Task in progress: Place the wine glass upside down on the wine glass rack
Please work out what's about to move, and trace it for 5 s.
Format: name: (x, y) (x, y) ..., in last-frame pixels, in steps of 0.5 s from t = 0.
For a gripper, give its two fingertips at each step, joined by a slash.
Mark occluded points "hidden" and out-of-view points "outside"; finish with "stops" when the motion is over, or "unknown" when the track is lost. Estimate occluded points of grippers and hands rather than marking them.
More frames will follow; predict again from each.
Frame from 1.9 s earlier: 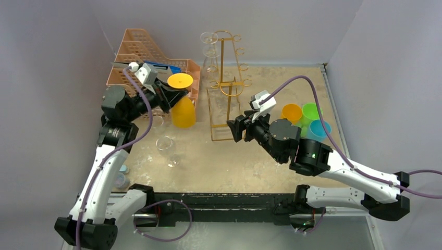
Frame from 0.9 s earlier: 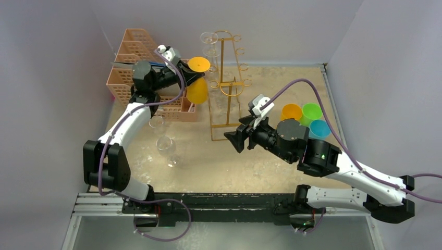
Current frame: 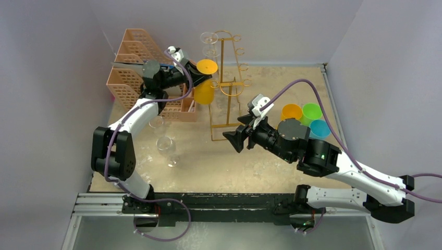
yellow-orange wine glass: (289, 119) (289, 119) (289, 119) (289, 119) (289, 119) (289, 119) (289, 119) (289, 119) (289, 119) (291, 117) (272, 119)
robot's left gripper: (211, 74)/(211, 75) (213, 74)/(214, 75) (215, 75)/(215, 78) (210, 75)/(213, 82) (185, 79)/(193, 83) (165, 103)/(174, 104) (161, 114)/(170, 114) (165, 117)/(173, 116) (165, 119)/(174, 119) stops
robot's right gripper: (224, 131)/(237, 118) (224, 131)/(237, 117) (224, 131)/(237, 118) (226, 130)/(240, 118) (238, 125)/(254, 115) (261, 128)/(279, 125) (270, 123)/(285, 124) (274, 117)/(286, 118) (278, 114)/(283, 115) (281, 115)/(281, 115) (273, 113)/(273, 113)

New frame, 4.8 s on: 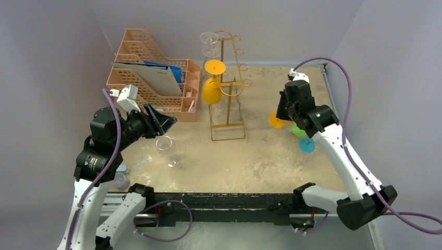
yellow-orange wine glass: (285, 112) (246, 132) (210, 134) (188, 126) (181, 124) (178, 129) (172, 134) (167, 137) (162, 137) (159, 131) (164, 122)
robot's left gripper: (168, 120)/(176, 118) (167, 121)/(177, 118) (167, 127)/(178, 120) (158, 130)/(164, 120) (159, 126)/(162, 119) (162, 127)/(163, 121) (156, 133)/(158, 127) (154, 134)/(154, 131) (149, 131)/(149, 129) (142, 122)/(142, 121) (154, 103)/(155, 102)
robot's right gripper: (280, 110)/(280, 110) (247, 131)/(247, 131) (212, 140)/(212, 140) (186, 137)/(186, 137) (181, 137)/(181, 137) (178, 144)/(178, 144) (172, 149)/(172, 149) (167, 153)/(167, 153) (167, 153)/(167, 153) (168, 164)/(173, 151) (187, 158)/(197, 143)

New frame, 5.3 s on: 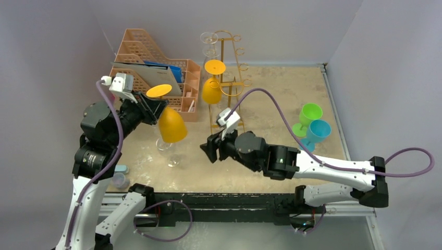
yellow-orange wine glass: (169, 117) (185, 103) (196, 96) (201, 96) (203, 97) (206, 97) (211, 99) stops
robot's left gripper: (166, 99)/(168, 99) (188, 87)/(189, 88) (203, 85)/(204, 86) (207, 88)/(207, 90) (208, 88)/(209, 90) (211, 89)/(212, 90) (213, 89)/(214, 94) (203, 91)/(207, 99) (166, 109)/(177, 111) (166, 146)/(173, 145) (171, 147)/(175, 146)
robot's right gripper: (201, 144)/(213, 135) (222, 143)/(235, 141) (226, 145)/(239, 144) stops

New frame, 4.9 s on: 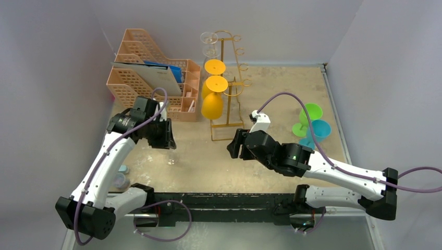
clear wine glass: (167, 150) (167, 150) (166, 149) (170, 149) (190, 146) (200, 140) (205, 139) stops
robot's left gripper: (171, 147)/(175, 147) (170, 141)/(175, 141) (168, 144)/(174, 144) (172, 144)/(174, 144) (189, 144)/(190, 144) (194, 137)/(195, 137) (198, 135)/(198, 135) (198, 137)/(198, 136) (199, 138)/(199, 137) (198, 138)/(199, 138) (198, 142)/(200, 141)
robot's right gripper: (228, 146)/(242, 146) (228, 146)/(242, 146) (228, 147)/(242, 146) (229, 147)/(243, 147) (227, 143)/(238, 147) (220, 145)/(227, 154) (219, 141)/(223, 150) (216, 134)/(219, 141) (215, 134)/(216, 137) stops

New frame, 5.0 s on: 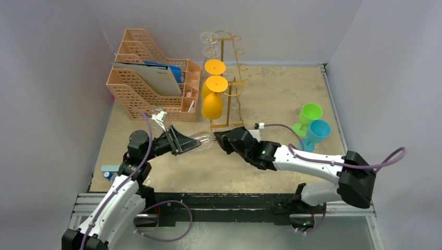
clear wine glass: (207, 140) (226, 134) (245, 128) (257, 104) (259, 77) (254, 62) (247, 56) (242, 55) (240, 55) stops
robot's left gripper: (198, 143)/(200, 142) (195, 146)/(198, 143) (191, 142)/(196, 140) (190, 128)/(197, 127) (186, 121)/(194, 120) (183, 118)/(192, 118) stops
robot's right gripper: (215, 134)/(215, 136) (239, 138)/(239, 139) (252, 119)/(253, 119) (257, 92)/(258, 92) (258, 68)/(259, 68) (254, 53)/(255, 52) (244, 45)/(245, 45) (240, 45)/(241, 44) (238, 47)/(238, 46) stops

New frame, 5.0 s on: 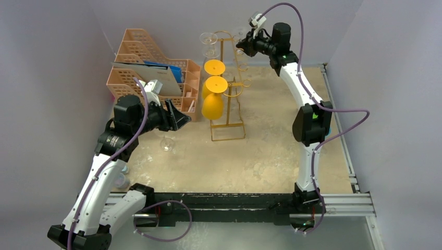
yellow-orange wine glass: (212, 83) (211, 84) (212, 84) (212, 84) (214, 86) (217, 90) stops
yellow-orange wine glass: (213, 99) (212, 101) (213, 100) (214, 100) (215, 103) (215, 108) stops
clear wine glass: (238, 55) (237, 53) (234, 56) (234, 57) (237, 60) (241, 63) stops
gold wire glass rack: (227, 86) (226, 88) (227, 88) (227, 88) (229, 90) (231, 94) stops
robot's left gripper: (181, 117)/(190, 118) (180, 117)/(190, 118) (180, 118)/(190, 119) (180, 119)/(189, 120) (176, 121)/(186, 121) (172, 124)/(183, 124) (169, 124)/(180, 124) (154, 122)/(168, 121) (158, 119)/(167, 118) (163, 125)/(169, 125) (165, 126)/(167, 126)
robot's right gripper: (236, 45)/(237, 44) (235, 44)/(236, 43) (233, 49)/(234, 48) (232, 53)/(235, 49) (237, 59)/(245, 52) (242, 58)/(251, 51) (247, 58)/(256, 52) (267, 66)/(279, 65) (282, 99)/(290, 100) (275, 123)/(279, 124) (274, 128)/(277, 129)

